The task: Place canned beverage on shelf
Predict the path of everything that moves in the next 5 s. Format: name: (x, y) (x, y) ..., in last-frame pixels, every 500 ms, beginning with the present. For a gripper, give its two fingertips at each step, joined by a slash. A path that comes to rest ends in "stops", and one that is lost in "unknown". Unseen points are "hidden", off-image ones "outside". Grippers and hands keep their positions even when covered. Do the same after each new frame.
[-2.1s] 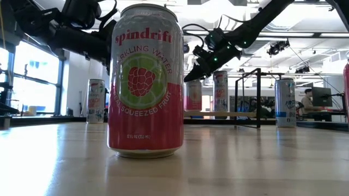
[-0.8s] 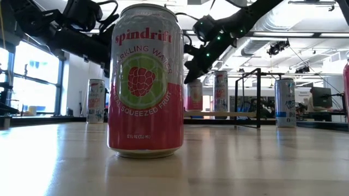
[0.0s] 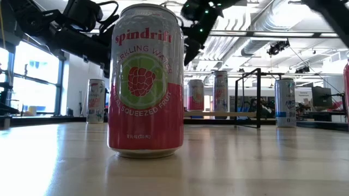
robot's left gripper: (141, 75)/(146, 69) (140, 77)/(145, 72) (140, 77)/(145, 72) (140, 77)/(145, 72) (140, 78)/(145, 72) (141, 77)/(145, 71) (144, 69)/(146, 66) (145, 66)/(145, 66) (148, 53)/(148, 53) (141, 40)/(141, 40) (135, 40)/(135, 40)
robot's right gripper: (185, 66)/(185, 66) (182, 79)/(182, 79) (189, 81)/(189, 81) (190, 81)/(190, 81) (180, 67)/(180, 67) (182, 55)/(182, 55) (202, 48)/(202, 48) (203, 45)/(203, 45) (200, 37)/(200, 37) (207, 22)/(207, 22) (226, 14)/(226, 16)

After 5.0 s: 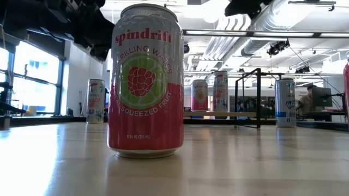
red Coca-Cola can: (348, 95) (348, 95) (348, 95) (348, 95) (348, 95) (348, 95) (348, 96) (347, 96) (345, 97) (341, 98) (312, 98)
robot's left gripper: (135, 40)/(135, 40) (135, 38)/(135, 38) (131, 36)/(131, 36) (131, 38)/(131, 38) (129, 39)/(129, 39) (129, 39)/(129, 39) (126, 36)/(126, 36) (120, 32)/(120, 32) (117, 32)/(117, 32) (121, 51)/(121, 51) (116, 60)/(116, 60)
robot's right gripper: (226, 14)/(226, 16) (245, 11)/(244, 22) (298, 6)/(295, 25) outside outside outside outside outside outside/(348, 76) outside/(339, 77) (313, 76)/(296, 79)

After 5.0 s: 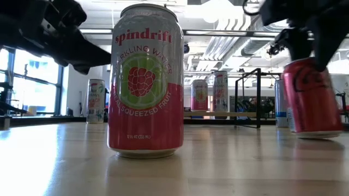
red Coca-Cola can: (312, 98) (221, 72) (192, 86) (181, 92) (180, 94) stops
robot's left gripper: (116, 60)/(116, 60) (112, 62)/(112, 62) (110, 69)/(110, 69) (114, 71)/(114, 71) (114, 71)/(114, 71) (114, 71)/(114, 71) (115, 70)/(115, 70) (116, 70)/(116, 70) (117, 74)/(117, 74) stops
robot's right gripper: (313, 76)/(296, 79) (227, 52)/(225, 56) (179, 65)/(181, 66) (184, 81)/(185, 80) (181, 80)/(182, 79) (179, 70)/(181, 68) (178, 67)/(178, 67) (172, 79)/(172, 79) (177, 85)/(177, 85) (175, 86)/(175, 86) (185, 91)/(185, 91)

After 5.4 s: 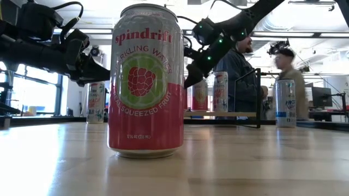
robot's right gripper: (183, 88)/(183, 88) (181, 86)/(181, 86) (186, 83)/(186, 83) (188, 96)/(188, 96) (181, 94)/(181, 94) (174, 86)/(174, 86) (172, 83)/(172, 83) (184, 88)/(184, 88) (186, 91)/(186, 91) (179, 89)/(179, 89) (171, 69)/(171, 69)

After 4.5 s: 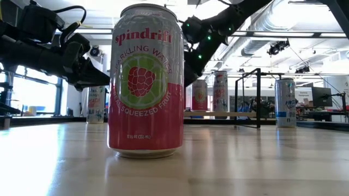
robot's right gripper: (179, 89)/(179, 89) (171, 69)/(171, 69) (172, 86)/(172, 86) (172, 85)/(172, 85) (166, 81)/(166, 81) (147, 76)/(147, 76) (163, 58)/(163, 58) (237, 43)/(237, 43) (272, 52)/(272, 52) (281, 78)/(279, 76) (284, 83)/(282, 82)

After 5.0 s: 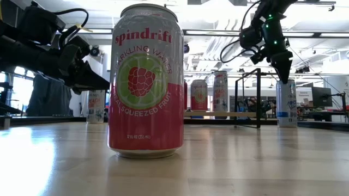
robot's right gripper: (284, 83)/(282, 82) (285, 85)/(283, 84) (287, 80)/(286, 80) (279, 78)/(279, 78) (281, 76)/(282, 76) (283, 76)/(283, 75) (278, 77)/(279, 77) (278, 77)/(280, 78) (278, 77)/(280, 78) (286, 71)/(288, 73) (273, 55)/(273, 55)

